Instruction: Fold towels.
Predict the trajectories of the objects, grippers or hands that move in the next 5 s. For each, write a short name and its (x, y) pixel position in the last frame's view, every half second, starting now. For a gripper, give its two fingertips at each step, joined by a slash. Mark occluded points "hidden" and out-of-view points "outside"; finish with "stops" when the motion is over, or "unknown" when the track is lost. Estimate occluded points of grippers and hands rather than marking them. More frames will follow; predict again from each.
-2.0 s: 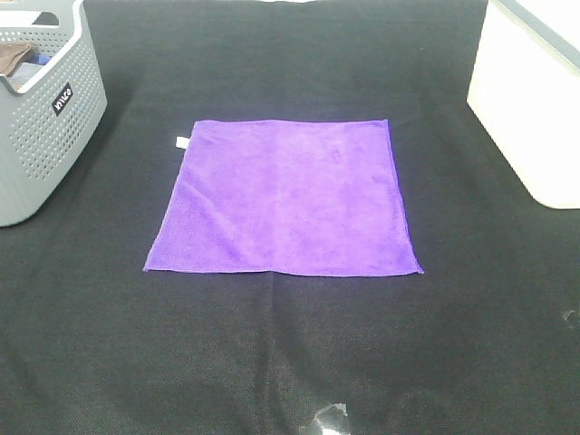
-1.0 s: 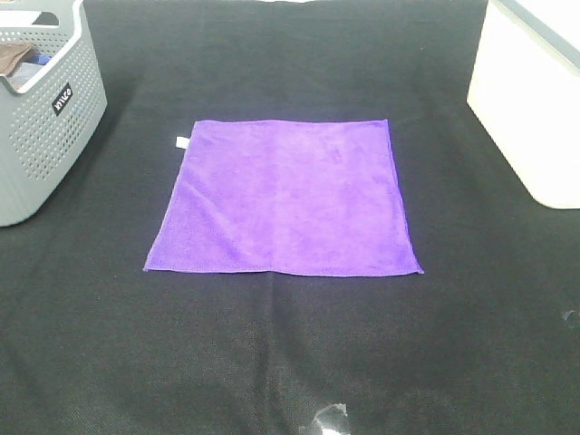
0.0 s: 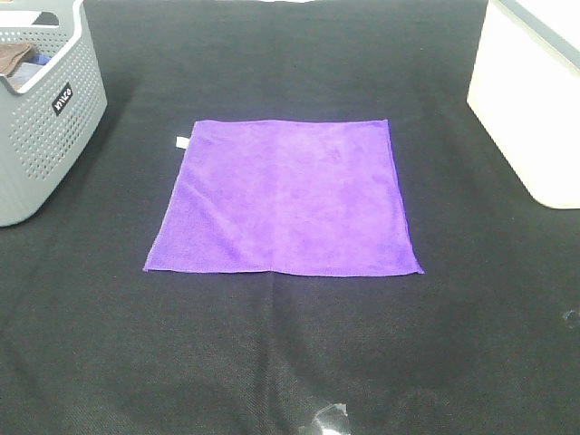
left gripper: outside outside outside outside outside (70, 176)/(0, 193) (98, 185)/(30, 207) (136, 213)/(73, 235) (158, 233)/(97, 252) (167, 239)/(106, 255) (194, 238)/(134, 251)
right gripper: outside outside outside outside outside (465, 135)/(529, 178) (447, 175)/(508, 214) (428, 200)/(483, 237) (412, 206)/(463, 241) (405, 209)/(453, 244) (386, 214)/(435, 242)

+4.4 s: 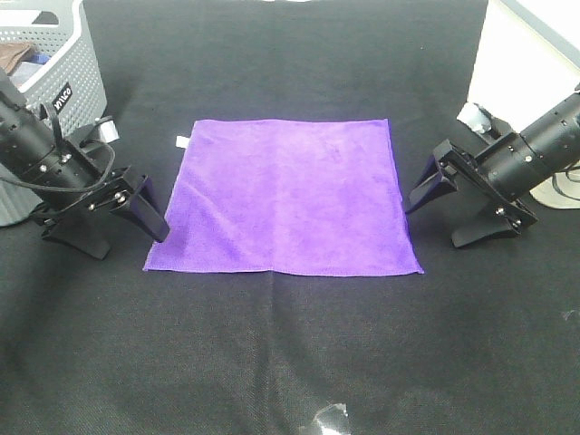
purple towel: (285, 199) (286, 199) (288, 198) (290, 198) (294, 197) (292, 202) (285, 205) (282, 208) (281, 188) stops
left gripper: (164, 238)/(103, 256) (180, 239)/(122, 253) (248, 236)/(184, 243) (245, 240)/(193, 243) (221, 256)/(214, 253) (212, 263)/(206, 258) (186, 265)/(179, 262) (173, 241)/(166, 240) (193, 165)/(187, 165) (197, 168)/(191, 168) (201, 176)/(195, 175)
right gripper: (406, 209)/(455, 244) (397, 211)/(444, 243) (344, 228)/(396, 240) (361, 241)/(391, 240) (369, 248)/(379, 245) (374, 255)/(383, 252) (381, 238)/(390, 236) (386, 218)/(394, 216) (370, 142)/(376, 141) (362, 146)/(369, 145) (360, 156)/(367, 154)

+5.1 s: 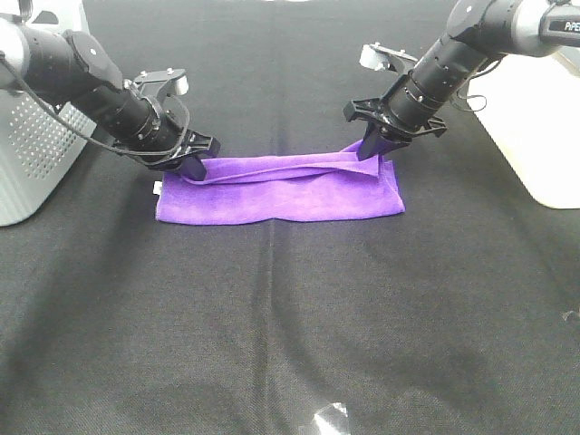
purple towel: (281, 189) (280, 190) (280, 190) (280, 190) (280, 190) (280, 190) (284, 190) (269, 190) (234, 189) (235, 186) (268, 185)
left gripper: (202, 178)/(196, 177) (216, 180)/(179, 181) (221, 165)/(168, 169) (182, 165)/(132, 176) (175, 168)/(128, 185) (186, 173)/(141, 193) (216, 180)/(174, 189) (212, 181)/(180, 183) (168, 176)/(153, 176) (190, 163)/(183, 161) (267, 162)/(260, 160)
right gripper: (360, 158)/(367, 156) (359, 176)/(382, 175) (367, 152)/(405, 152) (390, 129)/(432, 128) (397, 121)/(442, 121) (397, 121)/(442, 121) (397, 121)/(442, 121) (397, 120)/(443, 120) (398, 117)/(444, 117) (401, 103)/(449, 103) (408, 74)/(457, 75)

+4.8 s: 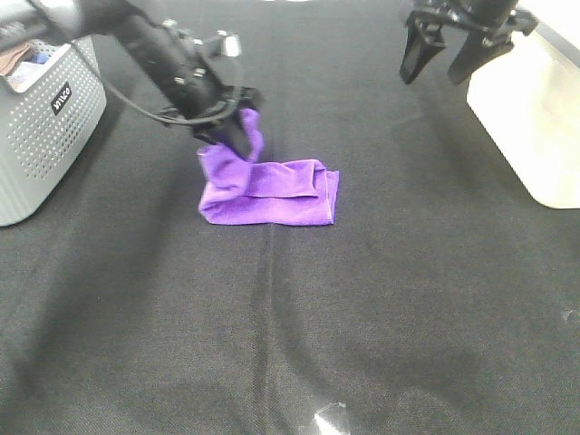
purple towel: (261, 184) (279, 187) (292, 193) (300, 197) stops
left gripper: (247, 155)/(241, 153) (296, 172)/(289, 169) (328, 148)/(304, 152) (294, 100)/(253, 103) (152, 40)/(95, 36) (93, 36)/(29, 31) outside outside outside outside outside
right gripper: (406, 82)/(455, 82) (411, 62)/(461, 63) (411, 53)/(462, 55) (421, 46)/(474, 46) (439, 43)/(497, 38) outside outside outside outside outside outside

